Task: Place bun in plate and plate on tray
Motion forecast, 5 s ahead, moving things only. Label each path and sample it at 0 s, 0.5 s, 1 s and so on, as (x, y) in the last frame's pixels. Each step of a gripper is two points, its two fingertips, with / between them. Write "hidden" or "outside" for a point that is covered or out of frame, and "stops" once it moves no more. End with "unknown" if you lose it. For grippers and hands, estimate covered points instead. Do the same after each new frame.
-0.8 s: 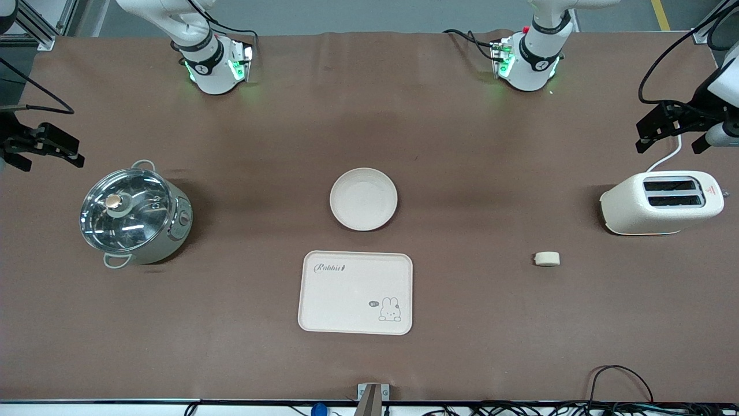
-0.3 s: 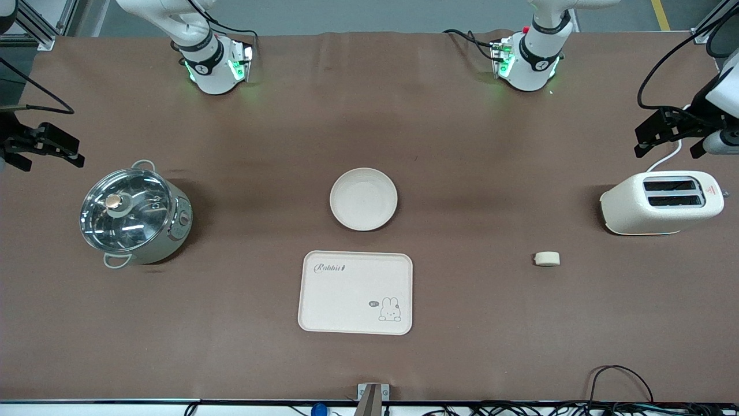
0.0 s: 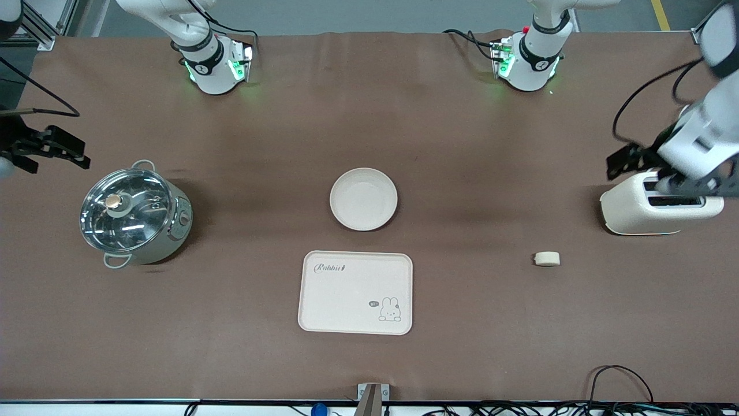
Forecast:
small white bun: (547, 259) (547, 259) (547, 259) (547, 259) hidden hidden hidden hidden (366, 216) stops
robot's left gripper: (609, 178)/(655, 179) (547, 247)/(582, 249) (531, 253)/(562, 255) (537, 256)/(550, 258) (509, 255)/(515, 256) (421, 220)/(427, 219) (370, 199)/(378, 197) (357, 202)/(386, 196) (441, 229)/(477, 228) (537, 246)/(578, 247) (582, 190)/(630, 190)
robot's right gripper: (41, 170)/(89, 166) (134, 208)/(171, 200) (194, 225)/(227, 215) (224, 234)/(255, 224) (234, 234)/(265, 223) (230, 236)/(261, 225) (237, 232)/(267, 222) (259, 223)/(288, 212) (309, 213)/(331, 202) (320, 216)/(338, 206) (336, 210)/(347, 205)

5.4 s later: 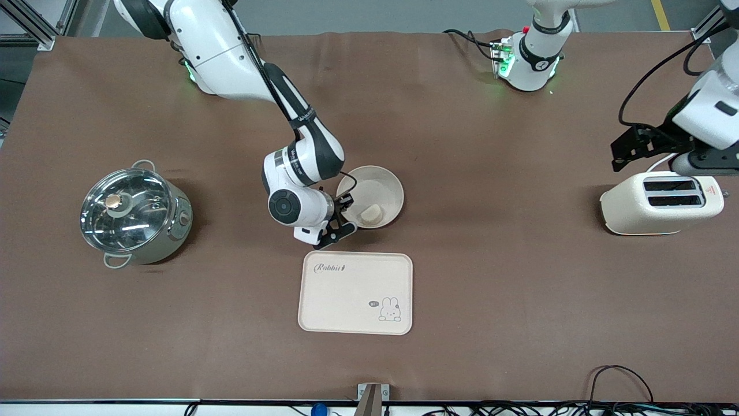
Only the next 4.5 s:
small white bun: (372, 214) (375, 218) (376, 250) (353, 299) (354, 315) stops
round cream plate: (371, 196) (373, 202) (380, 231) (361, 279) (363, 297) stops
robot's right gripper: (340, 210)/(345, 207) (343, 212)/(344, 211) (344, 235)/(345, 235) (326, 283)/(327, 283) (329, 291)/(331, 292) (314, 285)/(334, 285) (226, 267)/(261, 262) (138, 228)/(181, 225) (75, 169)/(122, 169) (48, 138)/(91, 138)

